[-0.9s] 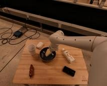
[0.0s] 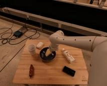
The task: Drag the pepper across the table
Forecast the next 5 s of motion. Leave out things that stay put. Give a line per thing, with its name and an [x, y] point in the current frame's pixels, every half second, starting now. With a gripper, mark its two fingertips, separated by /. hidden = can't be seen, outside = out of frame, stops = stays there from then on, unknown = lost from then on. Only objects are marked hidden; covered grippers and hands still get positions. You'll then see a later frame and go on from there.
dark red pepper: [31, 71] [31, 71] [31, 71] [31, 71] [31, 71] [31, 71] [31, 71] [31, 71] [31, 71] [32, 72] [33, 73]
robot's right gripper: [56, 52]/[47, 57] [56, 53]/[47, 57] [56, 53]/[47, 57] [56, 53]/[47, 58] [52, 58]/[42, 64] [44, 68]/[33, 76] [38, 70]/[26, 79] [37, 70]/[26, 78] [37, 71]/[28, 77] [34, 74]/[31, 76] [34, 75]/[33, 76]

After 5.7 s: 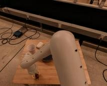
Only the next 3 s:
dark red pepper: [36, 74] [37, 77] [37, 80] [36, 83] [35, 85] [34, 85] hidden
robot's right gripper: [37, 78]/[37, 78] [39, 80]/[38, 80] [39, 84]/[38, 85] outside outside outside [38, 85]/outside

